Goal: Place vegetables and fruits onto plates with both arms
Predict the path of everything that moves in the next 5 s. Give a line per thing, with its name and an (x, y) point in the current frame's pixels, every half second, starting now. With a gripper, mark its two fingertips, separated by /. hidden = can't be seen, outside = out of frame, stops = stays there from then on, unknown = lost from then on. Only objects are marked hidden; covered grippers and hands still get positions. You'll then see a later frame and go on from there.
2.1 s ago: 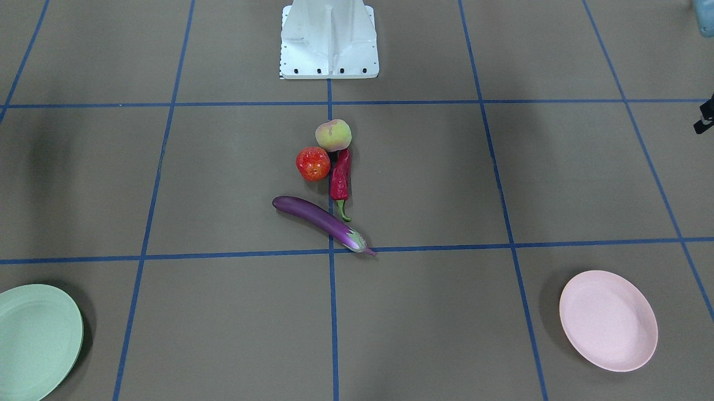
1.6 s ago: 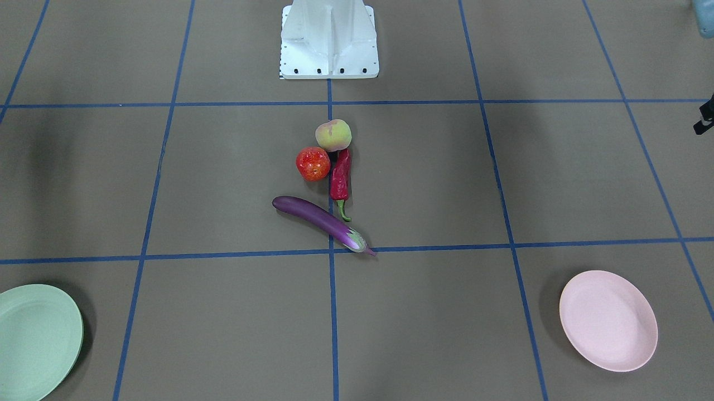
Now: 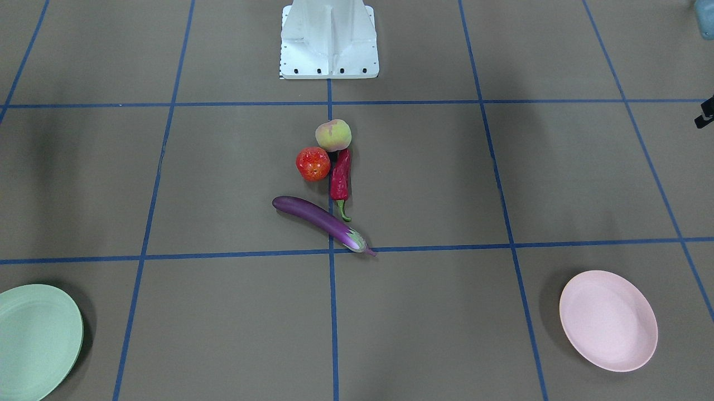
purple eggplant: (322, 222) (322, 222) (322, 222) (322, 222) (322, 222) (322, 222) (322, 222) (322, 222) (322, 222) (321, 224) (385, 232)
robot's left gripper: outside/(696, 126) outside/(692, 126) (680, 135)/(642, 133) (576, 134)/(541, 138) (464, 153)/(429, 167) (391, 184)/(358, 204) (361, 213)/(331, 237) (353, 221)/(324, 246) (351, 224)/(326, 246) (347, 231)/(329, 246) (347, 241)/(336, 250)
robot's right gripper: outside outside outside (46, 158)/(3, 171) (128, 157)/(89, 168) (174, 158)/(136, 166) (180, 157)/(142, 165) (182, 156)/(144, 163) (184, 156)/(146, 162) stops

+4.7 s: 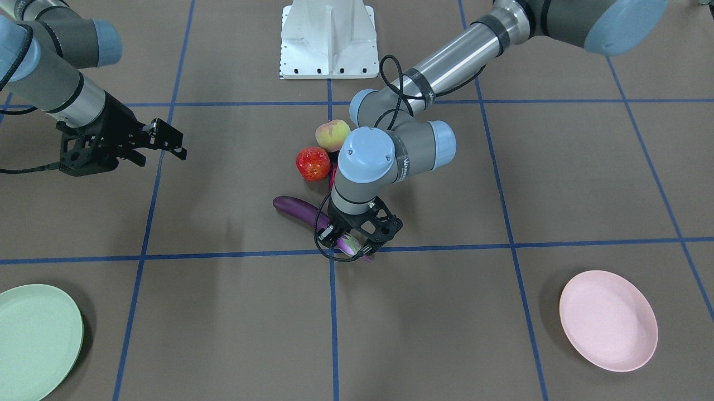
purple eggplant: (321, 224) (414, 236) (506, 249) (579, 277) (627, 311) (633, 323) (635, 320) (637, 314) stops
robot's left gripper: (342, 235)/(330, 245) (367, 244)/(355, 254) (513, 260)/(502, 268) (616, 294)/(607, 303) (657, 322)/(650, 335) (662, 327)/(654, 347) (673, 321)/(657, 357) (677, 325)/(662, 363) (673, 325)/(657, 363) stops
robot's right gripper: (184, 156)/(146, 163) (197, 157)/(159, 164) (237, 153)/(200, 157) (258, 150)/(221, 152) (260, 150)/(224, 151) (262, 149)/(225, 151) (279, 145)/(243, 145) (303, 141)/(268, 142) (322, 149)/(287, 150) (327, 156)/(292, 158) (332, 162)/(296, 164)

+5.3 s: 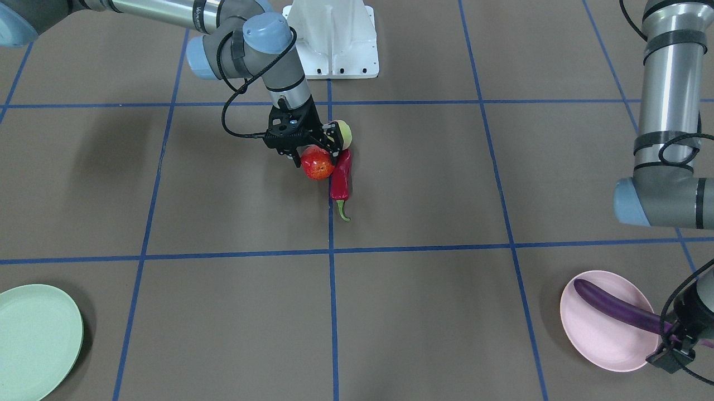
round red fruit: (317, 163) (314, 160) (249, 210) (166, 253) (81, 296) (11, 331) (11, 329) (17, 321) (23, 316) (29, 311) (35, 305)
red chili pepper: (340, 180) (340, 180) (340, 180) (340, 180) (340, 180) (340, 180) (340, 180) (344, 183) (385, 206) (425, 229) (465, 252)
robot's left gripper: (669, 324)/(653, 362) (624, 312)/(603, 349) (469, 248)/(439, 273) (383, 196)/(345, 209) (374, 192)/(335, 191) (362, 192)/(323, 188) (355, 190)/(318, 187) (349, 190)/(323, 188) (341, 189)/(326, 188) (369, 211)/(353, 210) (467, 257)/(450, 259)
robot's right gripper: (333, 163)/(299, 165) (329, 160)/(298, 163) (267, 212)/(231, 209) (157, 294)/(117, 287) (52, 336)/(6, 328) (30, 339)/outside (28, 338)/outside (30, 336)/outside (34, 339)/outside (54, 333)/(3, 325) (119, 301)/(75, 292)

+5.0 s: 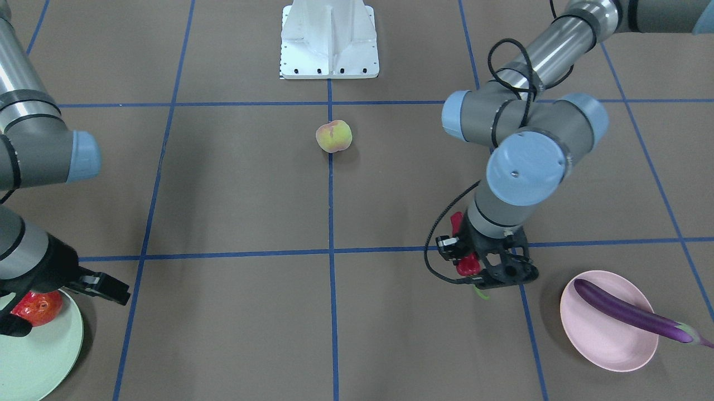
red chili pepper: (465, 252) (577, 296) (604, 322) (622, 341) (619, 335) stops
robot's left gripper: (467, 257)/(450, 259) (586, 300)/(573, 312) (629, 332)/(625, 348) (647, 340)/(644, 362) (651, 333)/(642, 375) (649, 322)/(640, 363) (648, 320)/(639, 361) stops
robot's right gripper: (119, 301)/(75, 292) (196, 248)/(158, 237) (224, 215)/(187, 207) (255, 188)/(220, 180) (312, 147)/(279, 141) (339, 133)/(308, 128) (345, 131)/(314, 126) (345, 134)/(314, 128) (347, 135)/(316, 129) stops

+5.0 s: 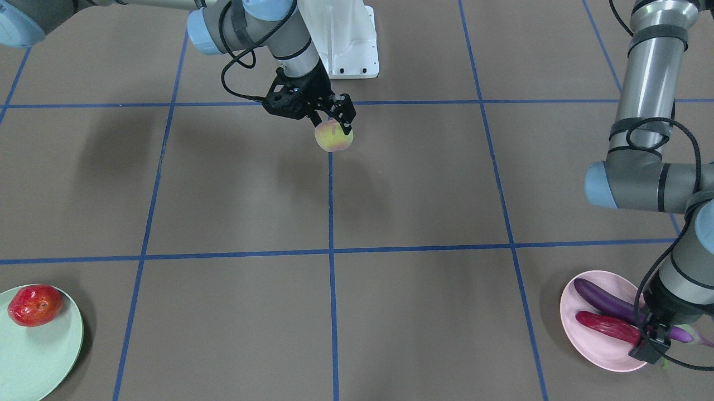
yellow-pink peach: (334, 134) (269, 185) (140, 255) (50, 304) (1, 334) (0, 343) (0, 353) (0, 364) stops
robot's left gripper: (646, 317)/(636, 356) (626, 301)/(614, 340) (624, 245)/(601, 271) (660, 205)/(623, 214) (700, 189)/(657, 194) (704, 174)/(661, 177) (703, 154)/(661, 157) (699, 127)/(655, 128) (713, 120)/(668, 117) outside/(703, 116) outside/(711, 114)
robot's right gripper: (347, 133)/(320, 127) (289, 180)/(258, 173) (163, 254)/(125, 245) (48, 301)/(6, 293) (3, 338)/outside outside outside outside outside outside outside

